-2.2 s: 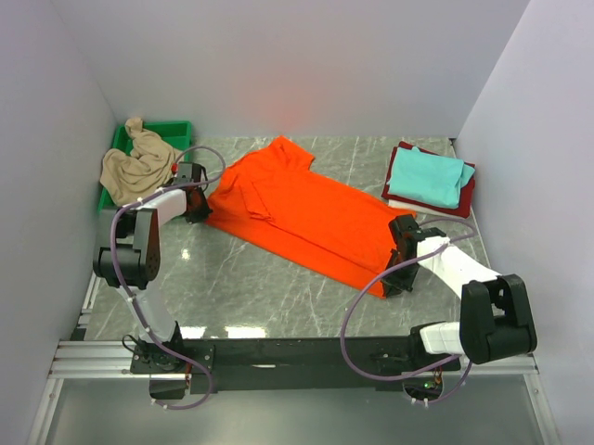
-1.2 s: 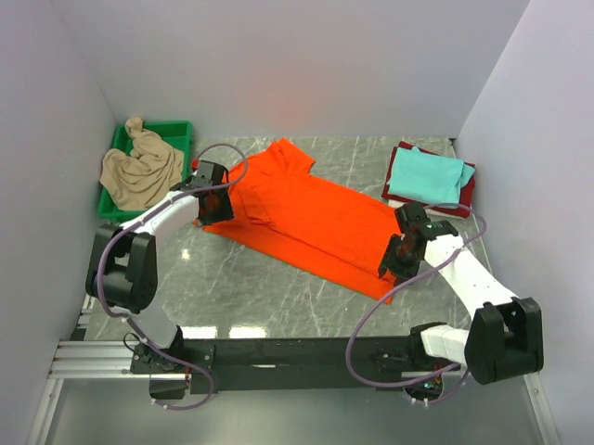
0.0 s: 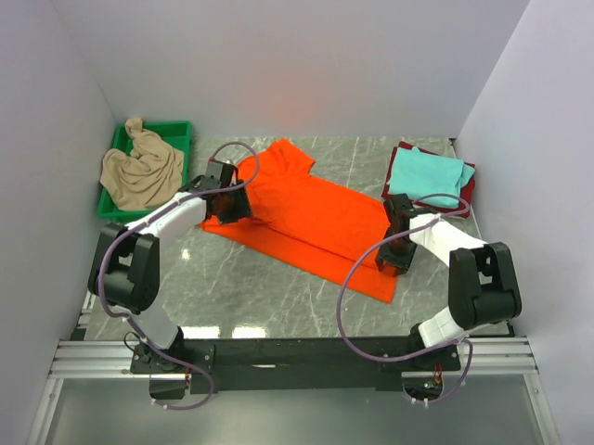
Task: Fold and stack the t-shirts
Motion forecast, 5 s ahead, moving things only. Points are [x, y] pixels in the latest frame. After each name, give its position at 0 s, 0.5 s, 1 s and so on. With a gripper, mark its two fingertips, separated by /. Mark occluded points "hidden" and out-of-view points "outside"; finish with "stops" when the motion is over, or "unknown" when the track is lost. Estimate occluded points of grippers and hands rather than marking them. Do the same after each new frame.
robot's left gripper: [238, 220]/[253, 215] [245, 224]/[259, 219] [250, 223]/[263, 219] [253, 220]/[263, 217] [256, 219]/[259, 218] [263, 209]/[263, 209] [275, 212]/[275, 212] [274, 211]/[283, 210] [286, 193]/[303, 188] [240, 201]/[258, 192] [230, 217]/[249, 208]
robot's right gripper: [381, 269]/[394, 274] [388, 255]/[400, 260] [379, 250]/[389, 255] [374, 265]/[383, 269] [372, 268]/[380, 271] [372, 270]/[380, 274] [372, 274]/[379, 277] [371, 275]/[379, 278] [370, 275]/[378, 278] [357, 263]/[364, 265] [348, 265]/[355, 267]

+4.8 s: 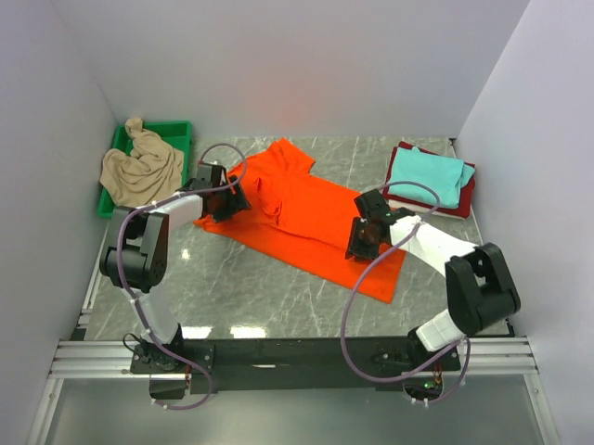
orange t-shirt: [308, 221] [306, 222] [300, 237] [298, 240] [296, 241] [295, 255] [294, 265] stops
robot's left gripper: [232, 216]/[250, 207] [226, 223]/[244, 213] [219, 249]/[237, 236] [219, 245]/[238, 232] [234, 244]/[251, 232] [231, 260]/[247, 247] [226, 277]/[243, 263] [217, 258]/[236, 243] stops
robot's right gripper: [347, 257]/[354, 259] [349, 268]/[356, 271] [362, 292]/[370, 294] [353, 263]/[361, 265] [345, 272]/[352, 274] [349, 287]/[356, 289] [362, 298]/[369, 301] [295, 243]/[303, 243] [247, 266]/[254, 265] [252, 266]/[260, 265] [258, 265]/[258, 265]

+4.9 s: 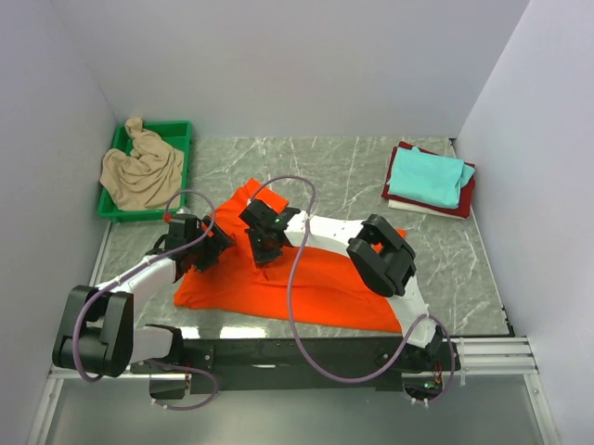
robot's left gripper: [217, 259]/[234, 242] [217, 258]/[234, 241] [217, 258]/[234, 241] [218, 257]/[235, 241] [224, 240]/[243, 227] [229, 251]/[247, 237] [222, 269]/[241, 254] [218, 260]/[238, 246] [220, 227]/[242, 216] [220, 228]/[242, 217] [222, 221]/[245, 212]
robot's right gripper: [258, 265]/[258, 265] [265, 263]/[265, 263] [269, 260]/[270, 260] [304, 246]/[310, 247] [349, 273]/[356, 275] [353, 276]/[359, 277] [353, 276]/[359, 278] [366, 256]/[373, 258] [392, 231]/[399, 234] [391, 223]/[397, 226] [391, 226]/[394, 227]

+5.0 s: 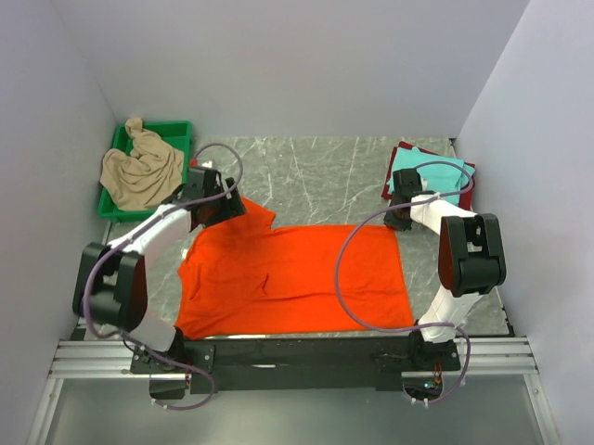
orange t-shirt: [292, 273] [292, 273] [292, 273] [292, 273] [292, 273] [293, 261] [293, 245] [292, 248] [292, 258] stops
robot's left gripper: [223, 219]/[246, 211] [226, 201]/[243, 196] [224, 196]/[236, 193] [234, 193]/[241, 192] [237, 192]/[237, 192] [241, 180]/[241, 180] [248, 157]/[248, 157] [235, 181]/[235, 181] [222, 214]/[222, 214] [210, 228]/[210, 228] [204, 236]/[204, 236]
robot's right gripper: [391, 226]/[393, 227] [393, 227]/[393, 227] [393, 228]/[393, 228] [393, 226]/[393, 226] [393, 227]/[393, 227] [394, 209]/[394, 209] [394, 202]/[394, 202] [397, 213]/[397, 213] [401, 227]/[401, 227] [403, 237]/[403, 237] [404, 249]/[404, 249]

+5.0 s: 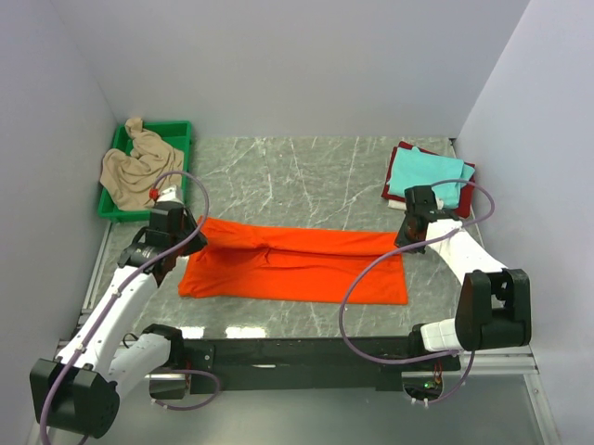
robot's left gripper: [204, 237]/[204, 237] [197, 255]/[213, 245] [210, 249]/[227, 239] [194, 255]/[214, 241] [198, 267]/[215, 253] [198, 267]/[215, 253] [201, 270]/[213, 261] [209, 265]/[209, 265] [208, 262]/[208, 262] [207, 268]/[207, 268] [203, 276]/[215, 263]
robot's right gripper: [404, 249]/[404, 249] [401, 256]/[409, 260] [365, 239]/[373, 242] [282, 225]/[289, 225] [250, 241]/[256, 240] [247, 241]/[249, 240] [247, 243]/[247, 243] [250, 246]/[250, 246] [251, 248]/[251, 248] [254, 260]/[254, 260] [257, 261]/[257, 261]

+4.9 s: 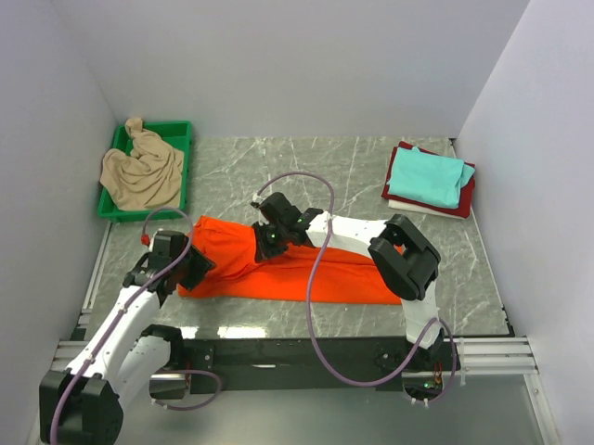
orange t-shirt: [292, 263] [292, 263] [292, 263] [292, 263] [292, 263] [292, 262] [292, 262] [293, 262] [294, 262] [297, 254] [300, 242]
robot's left gripper: [204, 276]/[214, 264] [195, 243]/[209, 229] [197, 225]/[210, 216] [199, 222]/[209, 215] [202, 223]/[203, 222] [198, 223]/[198, 223] [195, 211]/[204, 206] [206, 207]/[214, 202] [225, 250]/[232, 245] [235, 225]/[242, 220] [242, 194]/[249, 191]
robot's right gripper: [256, 261]/[256, 261] [262, 260]/[267, 259] [297, 250]/[303, 249] [354, 244]/[360, 245] [368, 248]/[374, 250] [371, 247]/[376, 249] [371, 248]/[377, 250] [367, 247]/[373, 249] [356, 247]/[361, 248] [359, 258]/[364, 259] [348, 266]/[353, 267]

